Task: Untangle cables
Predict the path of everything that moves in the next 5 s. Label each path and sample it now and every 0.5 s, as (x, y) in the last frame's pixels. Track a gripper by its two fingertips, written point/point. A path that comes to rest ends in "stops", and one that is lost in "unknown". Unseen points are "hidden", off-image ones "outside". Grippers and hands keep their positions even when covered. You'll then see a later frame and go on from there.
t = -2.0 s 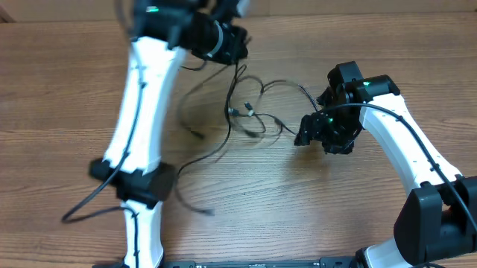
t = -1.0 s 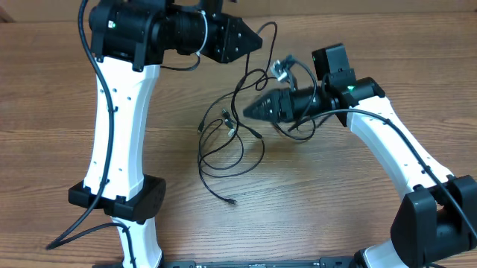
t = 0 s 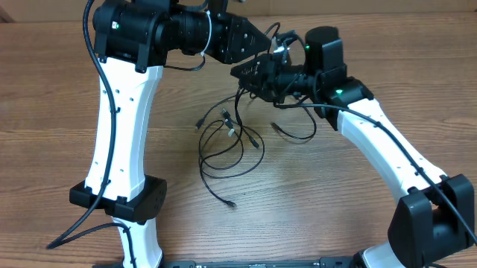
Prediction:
plain black USB cable: (244, 84) (238, 75) (180, 58) (110, 85) (83, 120) (88, 142) (92, 164) (92, 164) (92, 169) stops
black cable with silver plug: (244, 136) (250, 153) (263, 157) stops
robot's left gripper: (269, 44)/(269, 44) (234, 29)/(234, 29) (142, 18)/(142, 18) (26, 68)/(26, 68) (0, 100)/(0, 100) (34, 135)/(47, 126) (109, 105)/(129, 93) (155, 123)/(175, 118) (160, 142)/(179, 138) (162, 136)/(179, 132) (162, 137)/(179, 132)
robot's right gripper: (233, 73)/(239, 81) (269, 124)/(269, 124) (317, 139)/(317, 139) (320, 138)/(320, 138) (320, 139)/(320, 139) stops

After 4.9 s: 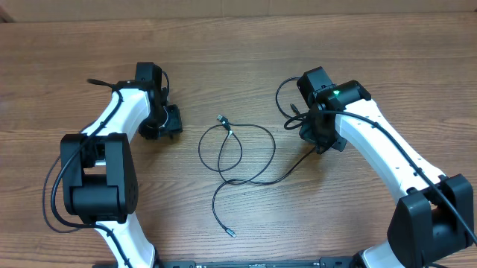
plain black USB cable: (92, 169) (83, 172) (74, 175) (64, 180) (57, 185) stops
black cable with white tag: (235, 151) (235, 151) (235, 151) (235, 151) (235, 151) (235, 151) (235, 151) (235, 151) (194, 150) (134, 148) (73, 146)
black cable with silver plug: (267, 158) (267, 158) (267, 158) (267, 158) (267, 158) (267, 158) (267, 158) (267, 158) (267, 155) (268, 151) (268, 147)
robot's left gripper: (162, 135)/(179, 131) (170, 137)/(171, 137) (148, 138)/(148, 138) (78, 168)/(79, 168) (68, 181)/(84, 166) (130, 137)/(152, 124) (198, 133)/(226, 134) (206, 140)/(233, 145) (220, 158)/(220, 158) (144, 99)/(144, 99) (23, 98)/(23, 98)

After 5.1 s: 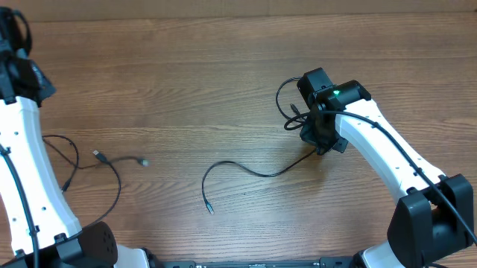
black cable with white tag: (61, 146) (77, 155) (89, 159) (96, 158) (101, 159) (101, 159) (99, 157) (94, 149) (60, 145) (83, 151) (85, 154)
robot's left gripper: (16, 102)/(16, 102) (11, 95)/(12, 95) (19, 89)/(24, 85) (70, 127)/(80, 120) (90, 161)/(100, 154) (124, 154)/(142, 145) (128, 165)/(142, 159) (94, 148)/(95, 148) (26, 138)/(27, 138) (27, 142)/(49, 127) (88, 116)/(110, 102)

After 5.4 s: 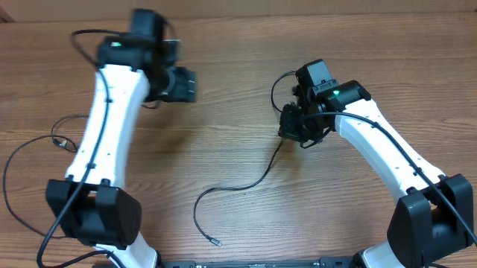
black cable with silver plug: (261, 153) (261, 153) (261, 153) (260, 154) (224, 117) (94, 105) (87, 122) (86, 127) (74, 130) (55, 146) (35, 162)
robot's left gripper: (165, 96)/(195, 95) (207, 106)/(237, 112) (252, 130)/(278, 141) (269, 143)/(269, 143) (196, 81)/(196, 81) (64, 79)/(64, 79) (61, 83)/(61, 83) (41, 67)/(42, 66) (23, 64)/(23, 64) outside outside/(11, 88)
robot's right gripper: (280, 135)/(281, 135) (291, 136)/(311, 143) (336, 134)/(361, 151) (336, 134)/(361, 151) (334, 139)/(360, 156) (332, 148)/(357, 164) stops

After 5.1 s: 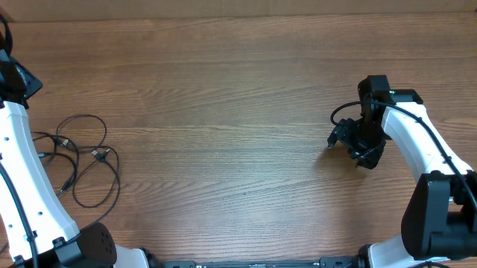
robot's left gripper: outside/(13, 89) (11, 129)/(48, 99) (62, 128)/(97, 97) (140, 112)/(180, 104) (171, 106)/(211, 108) (158, 131)/(200, 133) (156, 146)/(197, 147) (135, 162)/(179, 162) (126, 174)/(171, 173) stops
robot's right gripper: (332, 147)/(357, 163) (332, 147)/(357, 163) (327, 146)/(353, 162) (284, 149)/(317, 156) (295, 125)/(327, 134) (325, 132)/(362, 142) (331, 137)/(369, 145) (345, 161)/(384, 167) (346, 164)/(385, 169) (346, 164)/(385, 169) (352, 171)/(392, 175)

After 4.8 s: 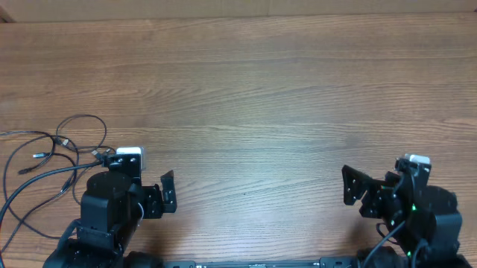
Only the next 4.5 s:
robot's right gripper: (347, 170)/(386, 175) (351, 159)/(389, 161) (351, 158)/(389, 157) (354, 154)/(397, 150) (346, 147)/(387, 141) (336, 153)/(374, 150) stops

